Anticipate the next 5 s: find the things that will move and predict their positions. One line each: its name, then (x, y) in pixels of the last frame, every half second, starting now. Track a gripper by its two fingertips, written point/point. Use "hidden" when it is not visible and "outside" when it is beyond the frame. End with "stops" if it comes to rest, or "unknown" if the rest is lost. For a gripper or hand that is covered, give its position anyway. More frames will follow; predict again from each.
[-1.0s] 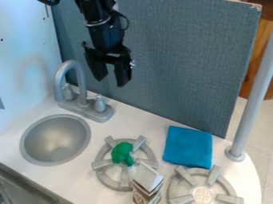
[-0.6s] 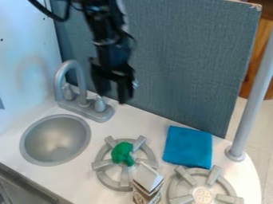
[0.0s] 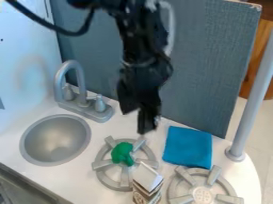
brown and white milk carton: (148, 187) (148, 187) (148, 187) (148, 187) (149, 187) (151, 188) (153, 190) (150, 172) (143, 142) (135, 117) (125, 113)
black robot gripper: (127, 112)/(144, 132) (125, 127)/(142, 148) (122, 142)/(139, 163) (120, 158)/(137, 178) (126, 162)/(143, 183) (135, 165)/(152, 185) (143, 167)/(160, 188) (142, 151)/(159, 169) (135, 122)/(151, 136) (127, 99)/(142, 108) (117, 96)/(131, 103)

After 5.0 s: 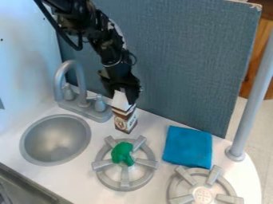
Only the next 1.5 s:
brown and white milk carton: (125, 113) (123, 113) (119, 112) (118, 111)
black robot gripper: (117, 96)/(131, 103) (116, 97)/(130, 103) (111, 96)/(127, 102) (108, 90)/(126, 96)

